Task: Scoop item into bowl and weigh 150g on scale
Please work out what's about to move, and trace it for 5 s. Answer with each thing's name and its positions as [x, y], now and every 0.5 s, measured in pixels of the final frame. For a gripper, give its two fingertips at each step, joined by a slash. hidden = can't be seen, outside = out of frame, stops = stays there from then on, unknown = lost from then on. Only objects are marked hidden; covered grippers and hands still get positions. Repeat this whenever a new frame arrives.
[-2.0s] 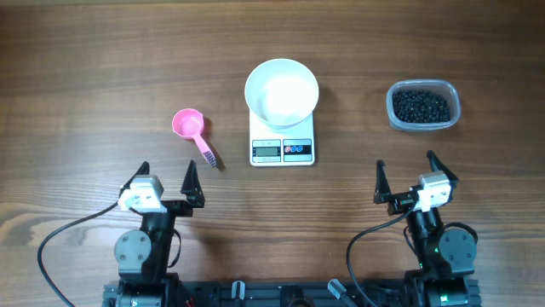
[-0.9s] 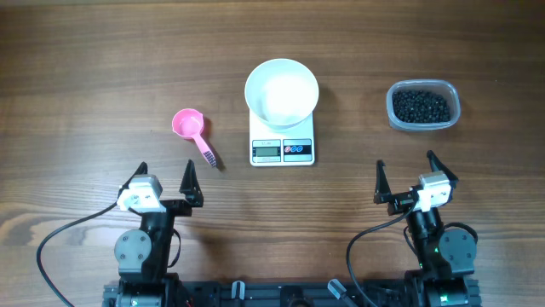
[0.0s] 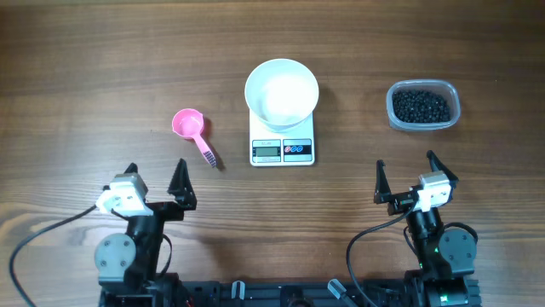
pink measuring scoop: [192, 132] [192, 132] [192, 132] [192, 132] [192, 132] [192, 132] [192, 131] [191, 129] [187, 115] [190, 115] [208, 119]
robot's left gripper: [136, 165]/[181, 161] [135, 149]/[181, 138] [164, 141]/[202, 124] [163, 140]/[185, 120] [168, 138]/[188, 118] [173, 133]/[185, 120] [183, 132]/[183, 131] [176, 132]/[176, 132] [174, 118]/[174, 118] [178, 118]/[178, 118] [192, 122]/[193, 122]
robot's right gripper: [379, 162]/[427, 152] [379, 162]/[427, 152] [379, 162]/[427, 152] [379, 162]/[427, 152] [379, 162]/[427, 152] [379, 162]/[427, 152] [379, 162]/[427, 152] [379, 162]/[427, 152] [360, 173]/[382, 164] [360, 171]/[372, 169] [341, 152]/[356, 158]

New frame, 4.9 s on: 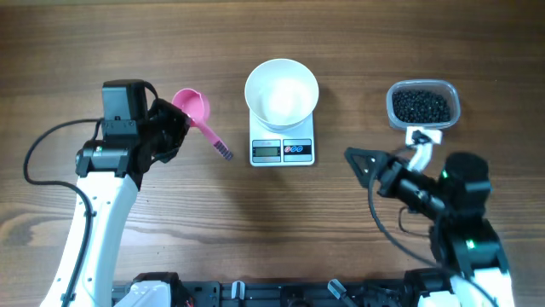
pink measuring scoop: [198, 117] [249, 125] [267, 126] [268, 127] [269, 128] [270, 129] [271, 129] [272, 130] [271, 131] [273, 133] [285, 140]
robot's left gripper: [187, 121]/[188, 120] [239, 134]/[239, 134] [251, 137]/[251, 137] [252, 138]/[252, 138] [253, 139]/[253, 139] [257, 141]/[257, 141] [256, 141]/[257, 141] [257, 141]/[257, 141] [257, 142]/[257, 141] [253, 154]/[260, 129] [230, 143]/[243, 112]
robot's right gripper: [346, 151]/[364, 157] [304, 168]/[317, 164] [289, 164]/[303, 159] [283, 150]/[290, 147] [284, 150]/[287, 148] [285, 149]/[286, 149] [285, 149]/[286, 149] [284, 150]/[287, 149] [285, 150]/[286, 149] [285, 150]/[286, 150] [298, 154]/[299, 154]

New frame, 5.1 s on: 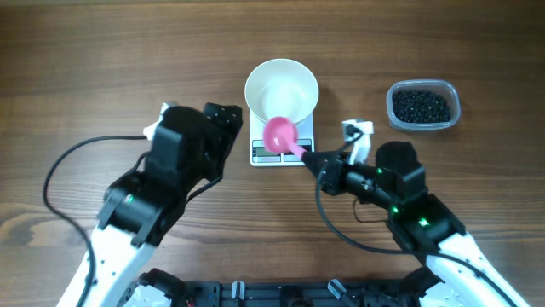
pink measuring scoop: [288, 142] [357, 153] [376, 162] [381, 145] [386, 131] [390, 120] [394, 110] [398, 106] [402, 103] stops
robot's left gripper: [223, 141]/[237, 109] [213, 151]/[235, 116] [231, 142]/[235, 138] [245, 144]/[245, 144] [278, 138]/[278, 138] [291, 141]/[291, 141] [290, 146]/[290, 146] stops
robot's right gripper: [308, 157]/[308, 157] [370, 170]/[370, 170] [384, 177]/[385, 177] [393, 161]/[394, 161] [387, 142]/[388, 142] [388, 126]/[389, 126] [395, 124]/[396, 124] [398, 122]/[399, 122] [402, 119]/[403, 119] stops

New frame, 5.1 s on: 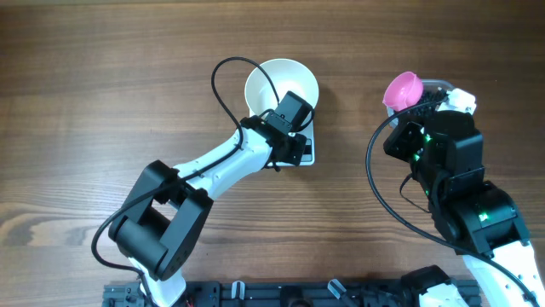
pink measuring scoop: [404, 100] [404, 100] [403, 101] [403, 101] [401, 103] [394, 108] [388, 113] [383, 117] stops
robot's left gripper: [289, 148]/[289, 148] [289, 149]/[289, 149] [289, 150]/[289, 150] [290, 150]/[290, 150] [290, 149]/[290, 149] [290, 139]/[290, 139] [246, 111]/[253, 112] [179, 109]/[226, 106] [185, 112]/[228, 122] [188, 132]/[220, 162] [190, 133]/[214, 174]
robot's right gripper: [404, 116]/[405, 116] [404, 116]/[405, 116] [402, 116]/[403, 117] [402, 116]/[403, 117] [402, 116]/[403, 116] [402, 116]/[403, 117] [389, 127]/[390, 128] [384, 130]/[385, 130] stops

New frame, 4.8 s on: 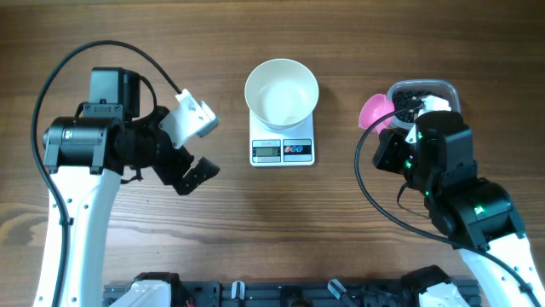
pink measuring scoop: [382, 121] [382, 121] [382, 121] [382, 121] [382, 121] [382, 121] [384, 128] [397, 120] [412, 106] [432, 84] [436, 85]
robot's left gripper: [190, 134]/[217, 171] [190, 133]/[214, 174] [193, 129]/[216, 171] [194, 134]/[217, 175] [182, 133]/[204, 175] stops
robot's right gripper: [384, 133]/[385, 134] [384, 133]/[385, 134] [384, 133]/[385, 134] [384, 133]/[385, 134] [384, 133]/[385, 134] [384, 133]/[385, 134] [387, 140]/[387, 141] [392, 133]/[393, 133] [414, 114]/[415, 114] [429, 90]/[429, 90] [441, 101]/[442, 101]

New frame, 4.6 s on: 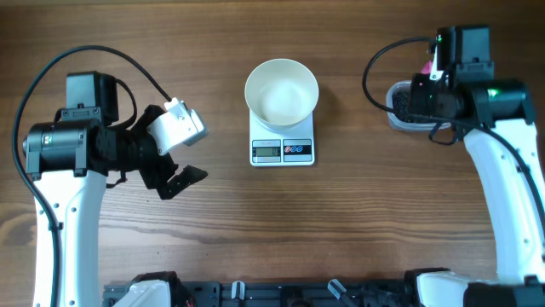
pink measuring scoop: [436, 79] [436, 87] [437, 94] [436, 100] [433, 103] [429, 105] [425, 105] [422, 106] [421, 106] [425, 107] [435, 106]
robot's right gripper: [432, 94]/[432, 94] [441, 102]/[442, 101] [436, 100]/[437, 100] [434, 104]/[435, 104] [427, 108]/[428, 108] [413, 110]/[414, 109] [415, 110]/[416, 110] [426, 111]/[427, 112] [418, 121]/[419, 121] [427, 121]/[428, 122] [436, 118]/[437, 118]

